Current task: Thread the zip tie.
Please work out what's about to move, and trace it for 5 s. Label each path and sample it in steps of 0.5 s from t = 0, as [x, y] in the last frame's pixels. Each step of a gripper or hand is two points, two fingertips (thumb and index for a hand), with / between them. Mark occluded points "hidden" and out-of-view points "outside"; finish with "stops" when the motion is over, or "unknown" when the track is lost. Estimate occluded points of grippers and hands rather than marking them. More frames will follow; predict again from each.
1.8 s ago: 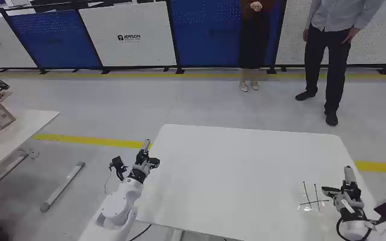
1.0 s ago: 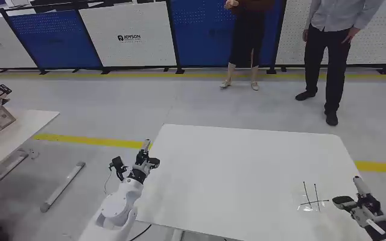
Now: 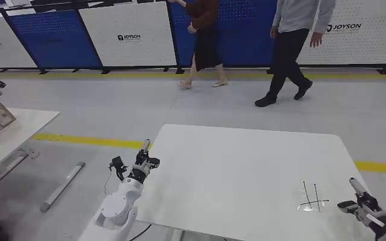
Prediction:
robot's right gripper: [352, 179]/[342, 202] [355, 181]/[344, 204] [352, 188]/[347, 210] [350, 188]/[346, 210] [337, 185]/[339, 207] [332, 185]/[335, 205] [328, 192]/[330, 201] [325, 193]/[327, 201] [323, 194]/[325, 199] [325, 196]/[325, 196] [337, 197]/[336, 198]

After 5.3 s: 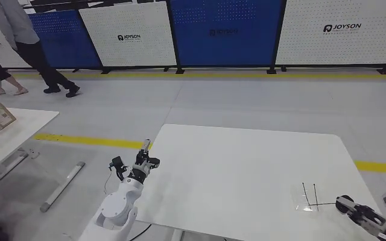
black zip tie: [324, 204] [322, 202] [321, 202] [311, 201] [305, 202] [305, 202] [298, 199] [272, 192] [273, 192] [271, 189] [269, 187]
robot's left gripper: [155, 158]/[147, 138] [155, 158]/[147, 138] [155, 158]/[147, 138] [155, 158]/[147, 138] [155, 158]/[147, 138] [184, 176]/[184, 156] [191, 180]/[186, 158] [211, 195]/[211, 175] stops
robot's right gripper: [336, 198]/[336, 198] [338, 197]/[338, 197] [337, 197]/[337, 197] [328, 196]/[328, 196] [321, 198]/[321, 198] [321, 198]/[321, 198] [313, 195]/[313, 195] [285, 188]/[285, 188] [285, 188]/[285, 188] [289, 184]/[289, 184] [279, 181]/[279, 181]

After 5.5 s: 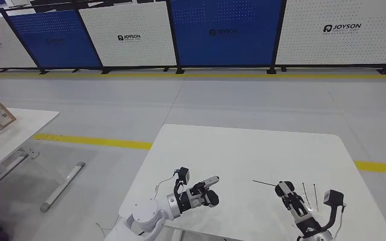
black zip tie: [267, 184] [263, 189] [260, 194] [256, 193] [253, 193] [250, 192] [252, 193] [252, 193] [252, 192] [252, 190] [245, 190]
robot's left gripper: [217, 196]/[218, 175] [221, 196]/[223, 176] [221, 196]/[223, 176] [232, 193]/[231, 171] [232, 193]/[231, 171] [232, 193]/[231, 171] [232, 193]/[231, 171] [232, 193]/[231, 171] [232, 194]/[232, 172] [236, 193]/[237, 171] [242, 198]/[243, 178]
robot's right gripper: [279, 181]/[279, 181] [272, 186]/[272, 186] [272, 189]/[272, 189] [262, 186]/[262, 186] [262, 186]/[262, 186] [262, 188]/[262, 188] [263, 188]/[263, 188] [263, 188]/[263, 188] [263, 188]/[263, 188] [264, 186]/[264, 186] [256, 185]/[256, 185]

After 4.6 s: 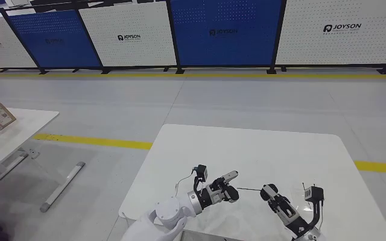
black zip tie: [252, 189] [245, 190] [245, 190] [244, 189] stops
robot's left gripper: [237, 191]/[237, 170] [242, 198]/[243, 178] [241, 193]/[243, 175] [244, 195]/[244, 178] [244, 194]/[246, 178] [248, 190]/[249, 180] [246, 185]/[247, 180] [246, 184]/[246, 184] stops
robot's right gripper: [263, 185]/[263, 185] [256, 185]/[256, 185] stops

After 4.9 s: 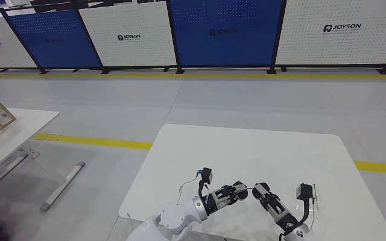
black zip tie: [244, 188] [241, 184] [236, 183] [233, 182] [230, 179] [234, 174] [235, 169] [237, 168] [238, 168] [239, 174] [240, 183]
robot's left gripper: [247, 185]/[247, 184] [244, 180]/[244, 180] [240, 179]/[240, 179] [238, 176]/[238, 176] [232, 177]/[232, 177] [239, 169]/[239, 169] [237, 165]/[237, 165] [241, 164]/[241, 164] [241, 164]/[241, 164] [245, 169]/[245, 169] [245, 180]/[245, 180]
robot's right gripper: [255, 184]/[255, 184] [260, 180]/[258, 187] [271, 185]/[265, 196] stops

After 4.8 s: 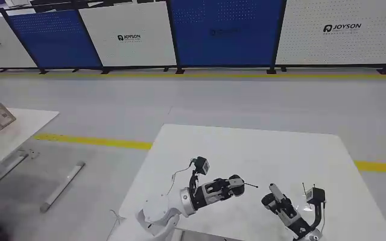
black zip tie: [241, 183] [240, 183] [237, 178] [235, 172] [232, 171] [227, 177] [235, 177] [240, 180] [238, 184] [235, 186] [235, 186]
robot's left gripper: [245, 179]/[245, 179] [244, 180]/[244, 180] [237, 182]/[237, 182] [237, 172]/[237, 172] [236, 169]/[236, 168] [229, 174]/[229, 174] [238, 173]/[238, 173] [248, 178]/[248, 178] [237, 182]/[237, 182] stops
robot's right gripper: [271, 185]/[265, 196] [271, 185]/[265, 196] [271, 185]/[265, 196] [271, 185]/[265, 196] [271, 185]/[265, 196] [271, 185]/[265, 196] [271, 185]/[265, 196] [271, 185]/[265, 196] [271, 185]/[265, 196] [272, 183]/[268, 194] [287, 181]/[290, 194]

